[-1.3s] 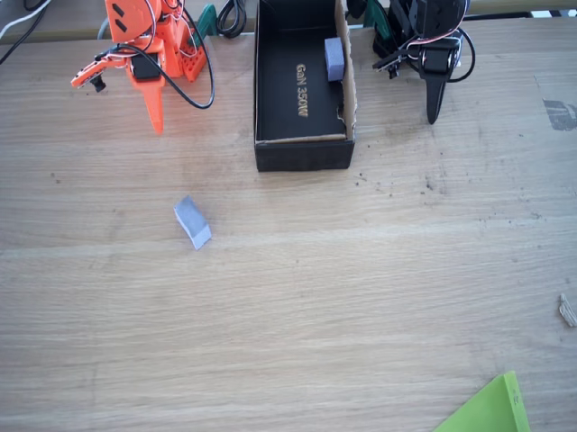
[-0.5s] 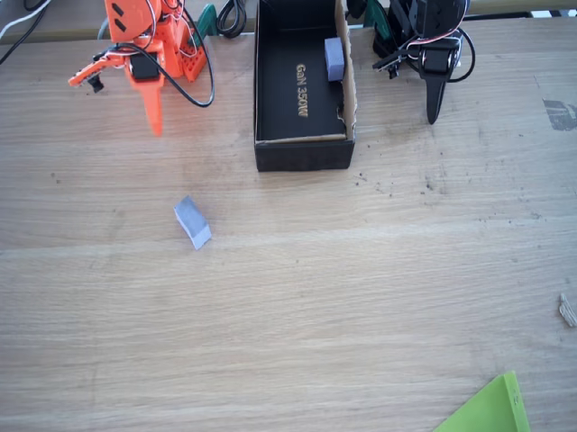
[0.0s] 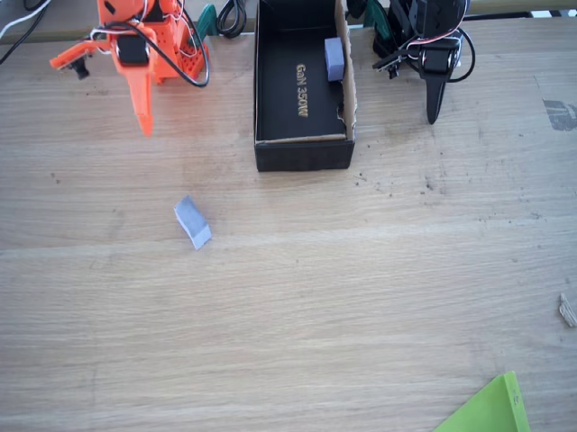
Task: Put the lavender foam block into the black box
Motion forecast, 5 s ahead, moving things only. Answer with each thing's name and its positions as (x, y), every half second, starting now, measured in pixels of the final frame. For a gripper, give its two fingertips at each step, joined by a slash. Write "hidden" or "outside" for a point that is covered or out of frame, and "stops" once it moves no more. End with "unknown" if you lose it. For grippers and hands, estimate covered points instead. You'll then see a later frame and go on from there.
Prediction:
left gripper: (147, 133)/(148, 135) (148, 140)/(149, 143) (149, 148)/(150, 150) (151, 155)/(151, 158) (180, 161)/(182, 162) (178, 155)/(181, 155) (175, 142)/(182, 141) (174, 149)/(182, 149) (174, 157)/(182, 156) (173, 164)/(181, 163) (174, 170)/(182, 169)

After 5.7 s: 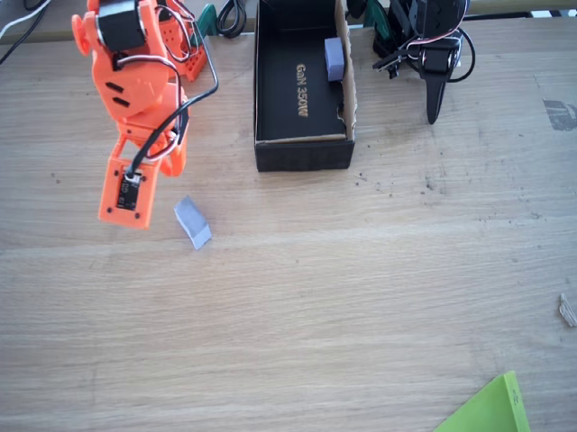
left gripper: (170, 175)/(178, 175) (172, 175)/(181, 173) (178, 173)/(188, 169) (180, 173)/(211, 161) (178, 175)/(220, 161) (175, 182)/(218, 170) (175, 194)/(218, 183) (173, 201)/(217, 190) (170, 206)/(215, 196) (168, 212)/(213, 203) (167, 218)/(212, 211)

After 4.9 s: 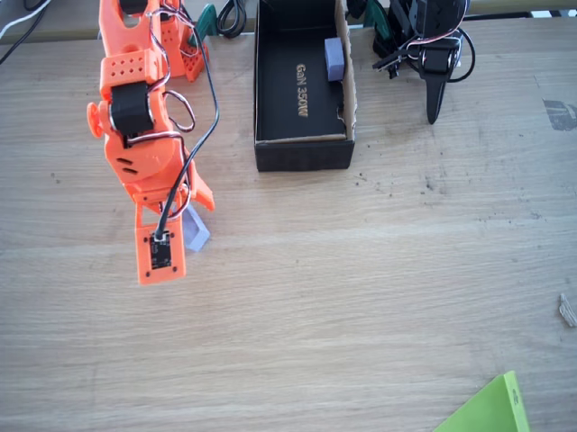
lavender foam block: (191, 226) (190, 229) (188, 232) (186, 232) (180, 221) (178, 182) (193, 133) (256, 97) (307, 67) (333, 59) (327, 99)
left gripper: (167, 218)/(212, 211) (167, 220)/(212, 213) (170, 223)/(216, 216) (171, 225)/(205, 220) (167, 214)/(193, 212) (166, 176)/(191, 175) (180, 133)/(206, 130) (243, 104)/(267, 91) (295, 79)/(315, 59) (317, 66)/(332, 44) (295, 79)/(308, 65)

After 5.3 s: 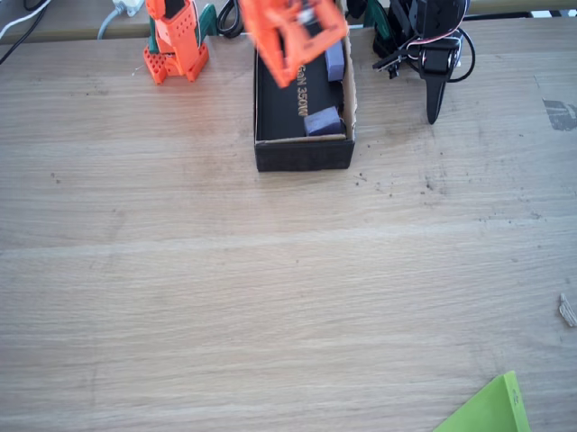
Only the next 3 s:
left gripper: (282, 86)/(293, 78) (124, 164)/(129, 166) (139, 170)/(142, 171) (161, 170)/(165, 170) (162, 155)/(165, 156) (164, 142)/(166, 144) (169, 133)/(170, 135)

